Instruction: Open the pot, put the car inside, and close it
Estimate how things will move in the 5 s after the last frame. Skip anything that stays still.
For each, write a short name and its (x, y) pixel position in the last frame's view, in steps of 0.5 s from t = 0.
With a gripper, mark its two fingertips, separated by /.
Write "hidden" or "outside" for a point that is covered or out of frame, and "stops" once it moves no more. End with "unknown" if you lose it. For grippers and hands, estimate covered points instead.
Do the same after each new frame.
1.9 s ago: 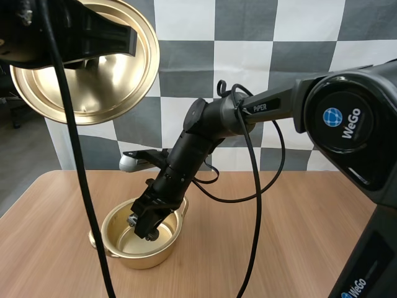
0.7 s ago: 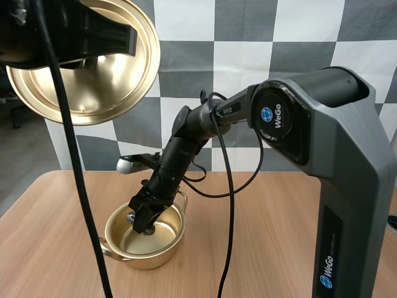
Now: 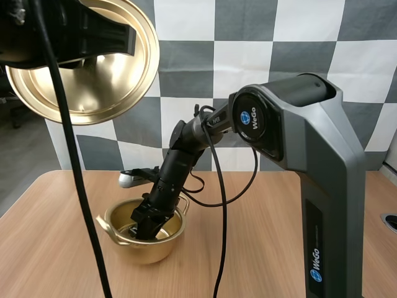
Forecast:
gold pot lid with black knob: (82, 59) (82, 59) (82, 59) (82, 59) (83, 59) (83, 59) (82, 58) (84, 62) (86, 66) (103, 86) (121, 118)
robot's left gripper: (64, 41)/(89, 45) (64, 41)/(89, 45) (64, 41)/(89, 45) (64, 41)/(89, 45) (64, 41)/(89, 45) (65, 41)/(90, 45) (63, 39)/(88, 43) (62, 40)/(87, 45) (70, 49)/(93, 53) (93, 71)/(111, 73) (110, 95)/(125, 96)
robot's right gripper: (142, 240)/(150, 235) (141, 240)/(150, 236) (134, 230)/(148, 223) (128, 216)/(144, 208) (132, 218)/(153, 209) (147, 201)/(167, 189) (190, 169)/(208, 155) (234, 102)/(259, 97) outside outside outside

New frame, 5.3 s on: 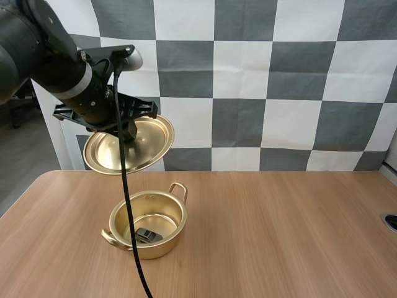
gold pot lid with black knob: (129, 144) (135, 176) (140, 202) (145, 204) (146, 208) (145, 219) (146, 224) (142, 221) (140, 222) (137, 220) (136, 219)
gold two-handled pot: (148, 224) (148, 224) (148, 224) (148, 224) (148, 224) (146, 226) (146, 230) (142, 226) (140, 227) (137, 225) (136, 225)
robot's left gripper: (112, 102)/(127, 102) (130, 184)/(143, 184) (137, 191)/(149, 191) (139, 194)/(151, 193) (140, 196)/(151, 196) (139, 214)/(151, 213) (140, 215)/(151, 215) (135, 214)/(161, 214) (134, 215)/(162, 215) (132, 213)/(159, 216) (130, 184)/(157, 187)

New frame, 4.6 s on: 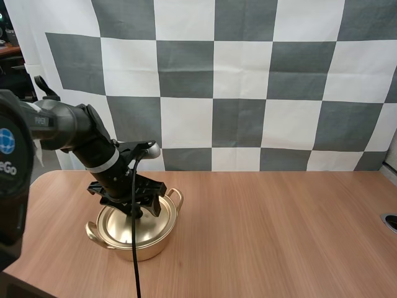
robot's left gripper: (131, 209)/(158, 211) (130, 180)/(157, 183) (110, 82)/(145, 85) outside outside (49, 143)/(111, 155) outside/(76, 77) (69, 120)/(71, 120) (101, 159)/(101, 159) (117, 202)/(117, 202) (119, 209)/(119, 209)
robot's right gripper: outside outside outside outside outside outside (307, 75)/(380, 61) (274, 165)/(323, 157) (281, 162)/(282, 162) (290, 152)/(290, 152) (281, 168)/(281, 168)

